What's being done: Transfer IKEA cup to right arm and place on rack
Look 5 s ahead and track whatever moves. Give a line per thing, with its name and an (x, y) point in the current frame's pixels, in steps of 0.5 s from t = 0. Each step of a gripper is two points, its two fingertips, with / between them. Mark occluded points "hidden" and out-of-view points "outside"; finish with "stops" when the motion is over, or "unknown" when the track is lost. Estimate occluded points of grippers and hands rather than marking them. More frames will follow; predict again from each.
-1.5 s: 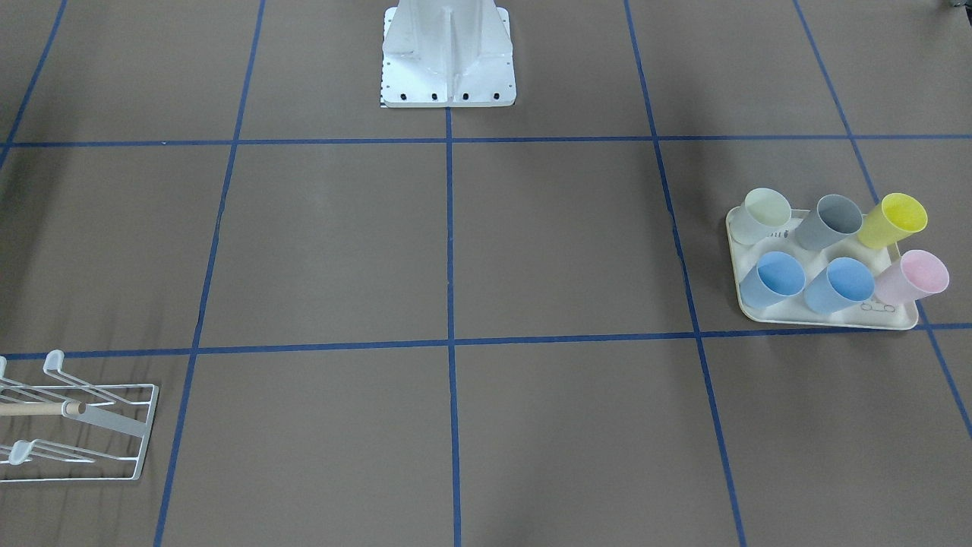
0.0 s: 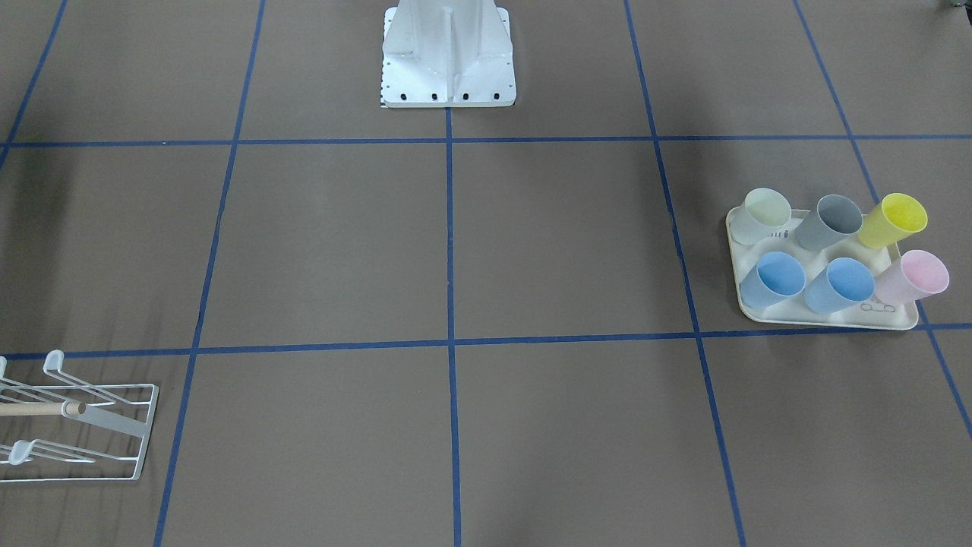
yellow cup: (892, 222) (892, 222) (892, 222) (892, 222) (892, 222) (892, 222) (917, 201) (943, 179) (942, 184) (924, 200) (802, 217)
robot's left gripper: outside outside/(957, 193) (951, 205)/(909, 208) (936, 210)/(900, 213) (926, 216)/(898, 218) (910, 217)/(908, 217) (924, 209)/(923, 209) outside outside (954, 189)/(953, 189) (796, 225)/(795, 226)
robot's right gripper: outside outside outside outside outside outside outside (14, 234)/outside (53, 240)/outside (110, 250)/(47, 263) (170, 260)/(106, 276)

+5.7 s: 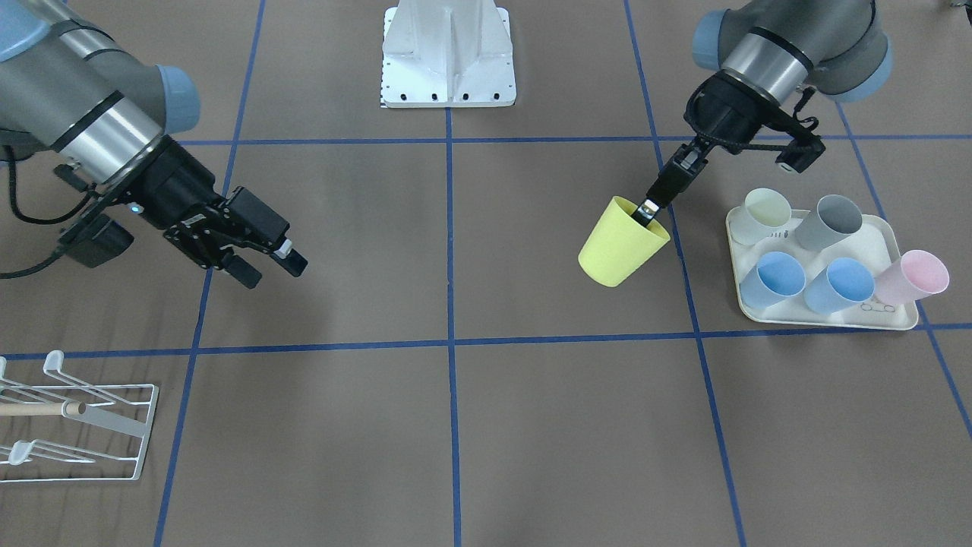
yellow cup: (623, 242) (617, 227) (594, 214) (560, 200) (527, 186) (511, 178) (496, 170) (457, 181) (362, 240) (266, 299) (217, 330)
robot's left gripper: (633, 227)/(633, 227) (601, 216)/(602, 215) (609, 201)/(610, 200) (554, 190)/(555, 189) (523, 179)/(524, 179) (506, 171)/(506, 171) (490, 162)/(491, 162) (481, 157)/(487, 155) (484, 153)/(510, 139) (494, 174)/(508, 148) (523, 213)/(507, 188)
robot's right gripper: (304, 267)/(262, 280) (390, 210)/(366, 235) (458, 163)/(438, 196) (482, 166)/(460, 198) (485, 168)/(465, 198) (484, 173)/(465, 201) (485, 175)/(466, 202) (485, 191)/(471, 209) (454, 211)/(443, 230) (311, 297)/(296, 318) (112, 402)/(75, 411)

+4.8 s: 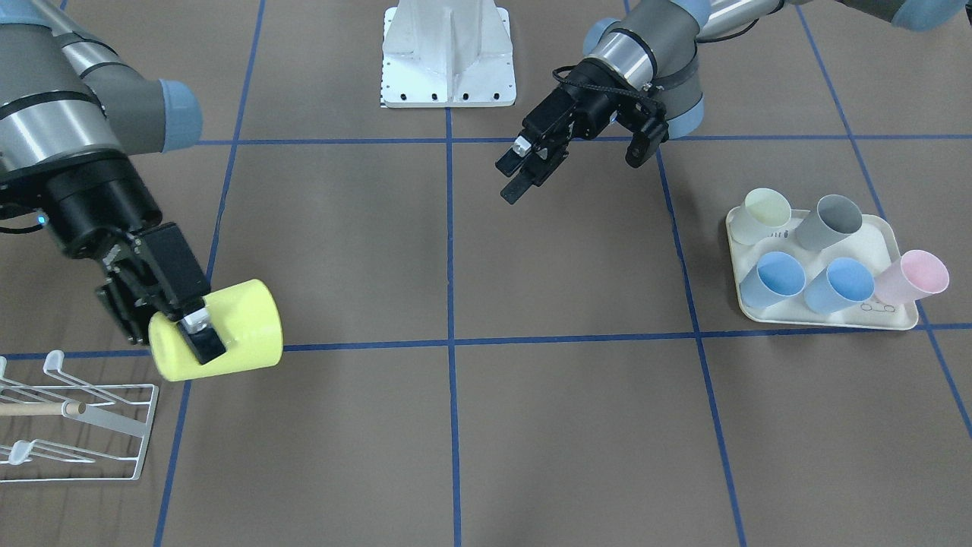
yellow cup: (217, 330) hidden hidden hidden hidden hidden hidden hidden hidden hidden (3, 378)
robot's left gripper: (505, 196)/(502, 168) (540, 218)/(513, 197) (549, 214)/(514, 197) (550, 215)/(515, 199) stops
robot's right gripper: (224, 350)/(198, 367) (4, 426)/outside outside outside outside outside outside outside outside outside outside

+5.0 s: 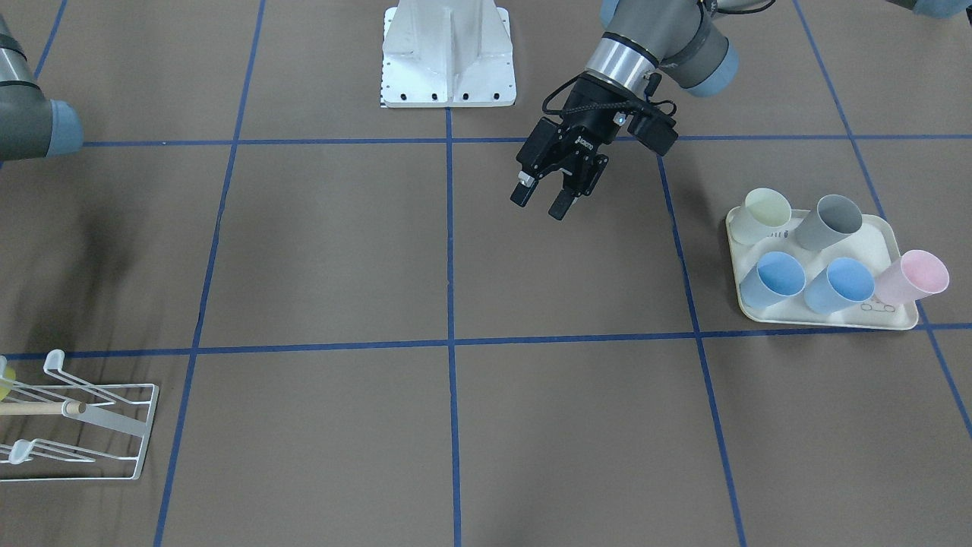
grey cup: (828, 223) (828, 223) (828, 223) (828, 223) (828, 223) (828, 223) (828, 223) (828, 223) (833, 217) (839, 210) (841, 204)
robot's left gripper: (553, 217)/(518, 204) (552, 214)/(518, 200) (604, 202)/(567, 187) (762, 203)/(718, 197) (889, 203)/(847, 198) outside/(930, 212) (965, 210)/(918, 213) (904, 206)/(861, 210) (875, 206)/(837, 209) (852, 210)/(849, 210) (878, 194)/(877, 194)
robot's right gripper: outside outside outside outside (130, 223)/(95, 242) (261, 206)/(227, 226) (301, 201)/(266, 222) (309, 199)/(275, 221) stops

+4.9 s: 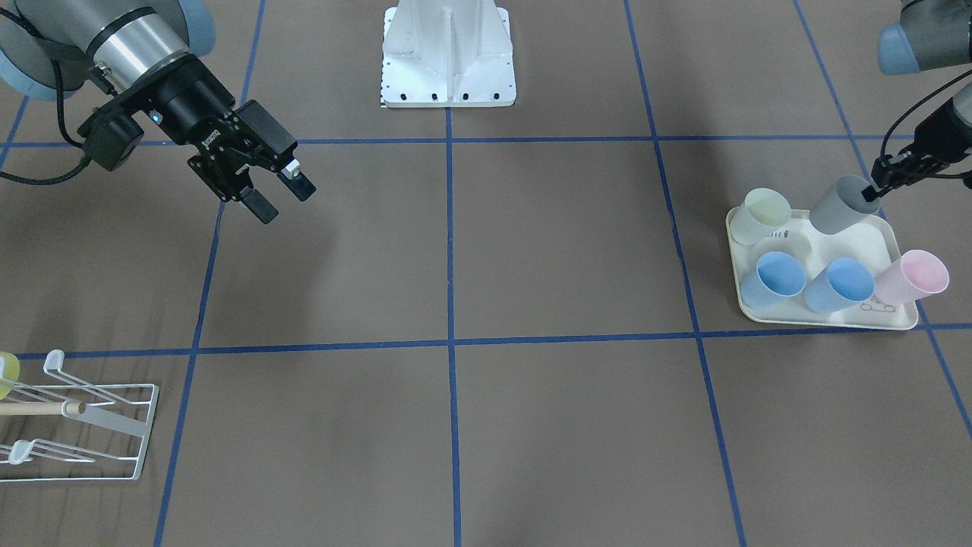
grey cup: (843, 205) (835, 200) (827, 195) (792, 197) (661, 221) (597, 191) (532, 161) (479, 141) (456, 143) (433, 145) (414, 136)
robot's left gripper: (866, 199)/(865, 199) (919, 162)/(918, 162) (938, 152)/(936, 153) (818, 181)/(817, 182) (677, 204)/(677, 204) (563, 172)/(563, 172) (510, 136)/(511, 136) (485, 133)/(486, 132) (453, 136)/(453, 136) (442, 138)/(443, 138) (427, 132)/(428, 132)
robot's right gripper: (309, 197)/(274, 219) (309, 195)/(275, 217) (310, 192)/(276, 215) (312, 185)/(282, 210) (313, 175)/(293, 201) (320, 172)/(307, 199) (349, 143)/(346, 172) (367, 123)/(372, 153) (386, 130)/(391, 159) (390, 134)/(394, 163) (392, 141)/(395, 168)

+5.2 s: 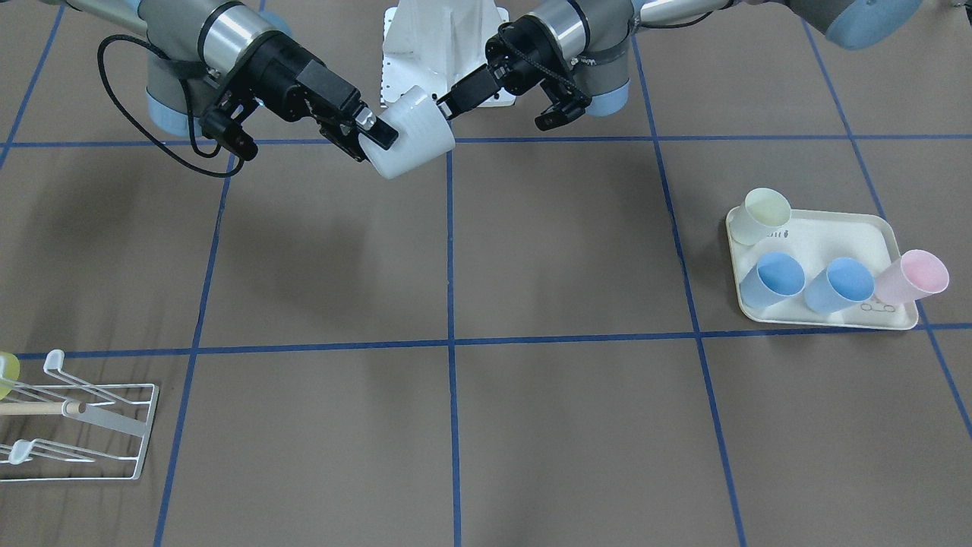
grey cup: (407, 132) (405, 129) (375, 141) (284, 182) (193, 224) (125, 255) hidden hidden hidden (6, 332) (7, 348)
robot's left gripper: (419, 127)/(419, 127) (412, 123)/(413, 122) (413, 121)/(422, 109) (421, 123)/(435, 104) (432, 143)/(433, 112) (458, 161)/(430, 127) (497, 181)/(458, 159) (521, 192)/(482, 177) (530, 194)/(492, 181) stops
robot's right gripper: (393, 142)/(396, 169) (409, 150)/(411, 170) (410, 153)/(410, 173) (380, 171)/(380, 195) (282, 237)/(272, 262) (88, 284)/(65, 302) outside outside outside outside outside

